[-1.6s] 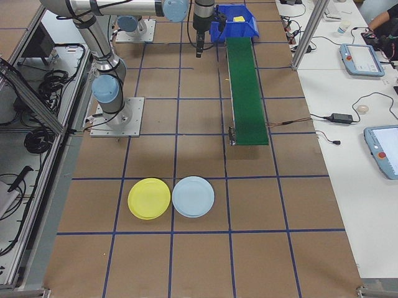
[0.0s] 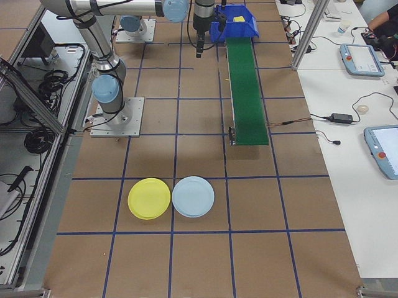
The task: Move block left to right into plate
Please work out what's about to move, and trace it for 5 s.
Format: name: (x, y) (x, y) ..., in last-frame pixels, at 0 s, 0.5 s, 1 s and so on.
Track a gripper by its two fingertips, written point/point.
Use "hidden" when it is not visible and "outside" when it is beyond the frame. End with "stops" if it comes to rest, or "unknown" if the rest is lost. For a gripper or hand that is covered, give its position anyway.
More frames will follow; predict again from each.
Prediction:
purple block: hidden hidden hidden hidden hidden (229, 3) (232, 12) (236, 26) (238, 37) (238, 42) hidden
robot's left gripper: (224, 2)/(224, 10) (225, 8)/(224, 16) (227, 15)/(227, 23) (225, 23)/(225, 27) (226, 21)/(226, 25) (229, 2)/(230, 6) (235, 9)/(235, 13) (240, 29)/(240, 33) (240, 33)/(240, 41) (240, 28)/(240, 37) (242, 9)/(243, 18)
robot's right gripper: (199, 45)/(199, 58) (199, 45)/(199, 58) (199, 45)/(199, 58) (199, 45)/(199, 58) (199, 45)/(199, 58) (199, 45)/(198, 58) (199, 45)/(198, 58) (199, 45)/(198, 58) (199, 45)/(198, 58) (202, 47)/(202, 60) (217, 52)/(216, 66)

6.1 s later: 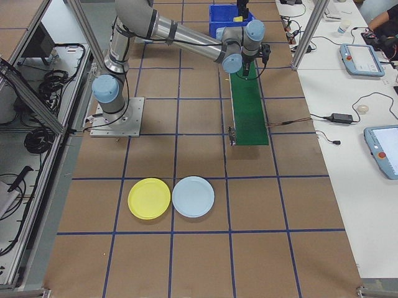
purple block: hidden hidden hidden hidden (244, 72) (245, 77) (247, 83) (246, 96) (233, 138) (204, 170) (186, 191)
yellow block: (239, 20) (239, 20) (239, 19) (240, 18) (241, 16) (240, 18) (237, 21) (236, 25) (239, 38) (239, 41) (240, 44)
robot's left gripper: (241, 16)/(245, 23) (239, 17)/(244, 25) (241, 16)/(245, 23) (239, 23)/(242, 27) (242, 20)/(243, 23) (239, 4)/(241, 7) (236, 11)/(237, 14) (237, 26)/(237, 30) (241, 35)/(240, 41) (241, 33)/(241, 42) (235, 13)/(235, 22)
robot's right gripper: (247, 60)/(245, 75) (246, 62)/(244, 76) (245, 63)/(241, 77) (246, 62)/(240, 77) (246, 63)/(241, 77) (246, 63)/(241, 77) (243, 77)/(242, 83) (247, 91)/(248, 96) (228, 138)/(232, 143) (192, 172)/(196, 185) (183, 182)/(188, 200)

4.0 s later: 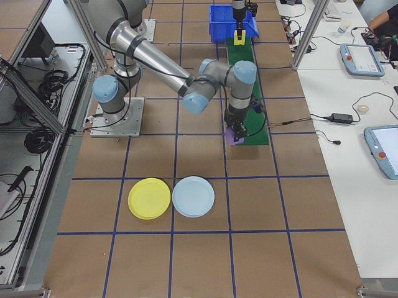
purple block: (234, 136) (206, 168) (186, 191) (186, 193) stops
yellow block: (239, 38) (239, 41) (240, 44) (240, 47) (241, 50) hidden hidden hidden (243, 69) (243, 71) (244, 74)
robot's left gripper: (241, 35)/(240, 41) (241, 33)/(241, 42) (236, 15)/(236, 24) outside outside outside outside stops
robot's right gripper: (230, 135)/(234, 140) (194, 171)/(198, 183) (183, 182)/(188, 200) (200, 160)/(203, 177) (226, 112)/(229, 127) (238, 84)/(237, 99) (242, 66)/(239, 82) (241, 64)/(238, 80) (242, 64)/(239, 79) (245, 64)/(242, 79) (246, 65)/(243, 80)

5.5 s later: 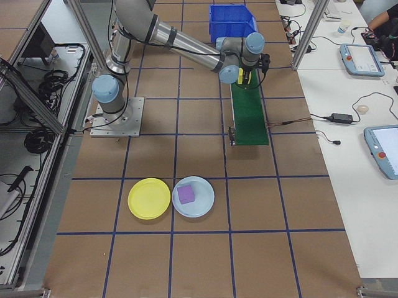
yellow block: (244, 76) (245, 83) (239, 95) (228, 112) (198, 152) (175, 178) (161, 188) (155, 191) stops
robot's right gripper: (246, 67)/(245, 82) (243, 81)/(243, 89) (242, 90)/(243, 95) (225, 113)/(227, 116) (192, 156)/(193, 159) (171, 178)/(172, 182) (155, 180)/(158, 199) (153, 182)/(155, 201) (175, 163)/(177, 182) (207, 116)/(210, 132) (211, 72)/(212, 85)

